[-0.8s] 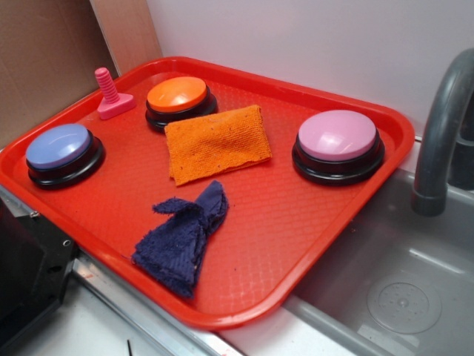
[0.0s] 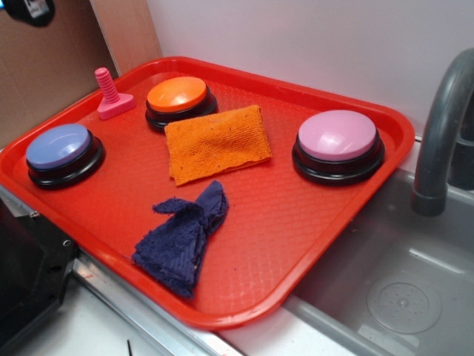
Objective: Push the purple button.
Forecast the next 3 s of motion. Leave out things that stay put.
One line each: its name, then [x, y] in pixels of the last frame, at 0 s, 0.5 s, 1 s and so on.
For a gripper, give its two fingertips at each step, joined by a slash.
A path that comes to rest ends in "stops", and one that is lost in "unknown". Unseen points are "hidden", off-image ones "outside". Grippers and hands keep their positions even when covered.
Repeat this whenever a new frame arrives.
robot's right gripper: outside/[38, 13] [31, 81]/[56, 101] [51, 121]/[72, 141] [66, 124]/[87, 143] [53, 109]/[74, 129] [47, 94]/[69, 114] [37, 87]/[62, 106]

